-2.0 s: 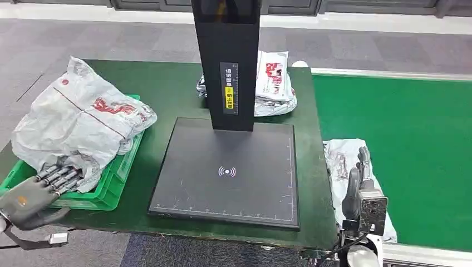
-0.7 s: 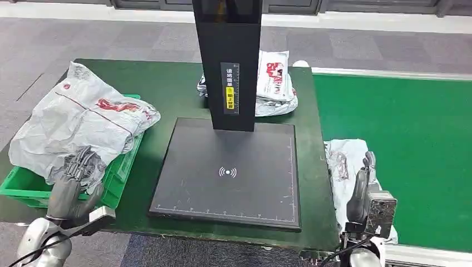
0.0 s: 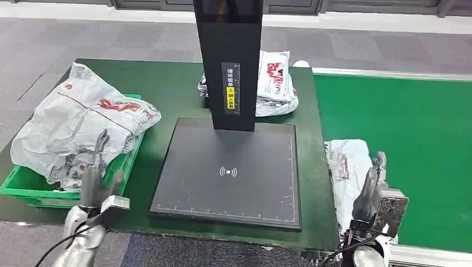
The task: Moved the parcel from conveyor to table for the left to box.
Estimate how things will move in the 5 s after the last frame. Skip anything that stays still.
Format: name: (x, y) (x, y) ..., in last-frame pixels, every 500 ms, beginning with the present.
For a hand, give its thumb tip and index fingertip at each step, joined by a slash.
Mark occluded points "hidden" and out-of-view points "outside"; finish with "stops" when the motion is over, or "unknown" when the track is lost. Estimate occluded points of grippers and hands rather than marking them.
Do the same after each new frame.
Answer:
small white plastic parcel: (356, 190) (356, 190) (356, 190) (355, 189) (358, 185) (377, 164) (396, 143) (322, 112) (268, 137) (258, 158) (270, 158)
left robot hand: (119, 171)/(107, 135) (170, 142)/(142, 100) (228, 139)/(219, 99) (240, 148)/(232, 111) (247, 153)/(240, 120) (238, 145)/(227, 113) (229, 137)/(213, 106) (228, 129)/(211, 96) (225, 126)/(207, 93) (222, 127)/(204, 94) (225, 134)/(209, 100)
right robot hand: (372, 169)/(381, 153) (367, 160)/(381, 145) (350, 162)/(383, 153) (347, 189)/(376, 179) (348, 207)/(373, 197) (361, 190)/(388, 180) (375, 174)/(402, 164) (308, 138)/(331, 130) (258, 155)/(278, 142) (257, 174)/(277, 155) (299, 159)/(320, 139)

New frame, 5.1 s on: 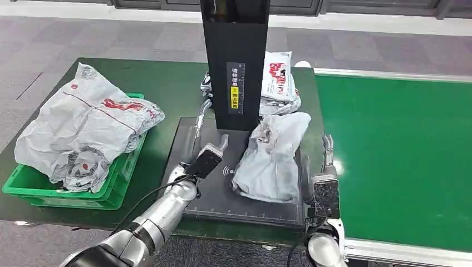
small white plastic parcel: (272, 158) (274, 170) (277, 170) (295, 183) (297, 186) (299, 186) (271, 149) (260, 130) (151, 87) (46, 92) (88, 109)
large white parcel with red print: (82, 129) (82, 129) (82, 129) (82, 129) (82, 129) (82, 129) (82, 129) (82, 129) (82, 129) (83, 129) (91, 131)
left robot hand: (226, 135)/(210, 101) (232, 142)/(219, 106) (260, 184)/(268, 151) (275, 218)/(291, 190) (277, 221)/(293, 192) (277, 212)/(283, 193) (254, 170)/(259, 150) (237, 140)/(243, 122) (118, 108)/(114, 85) (50, 133)/(38, 112) (91, 133)/(85, 114)
right robot hand: (307, 156)/(328, 136) (305, 156)/(316, 140) (315, 153)/(324, 139) (349, 145)/(364, 131) (353, 145)/(368, 130) (356, 162)/(370, 146) (359, 153)/(371, 138) (357, 154)/(369, 140) (359, 164)/(372, 150) (366, 171)/(381, 157) (363, 170)/(377, 154)

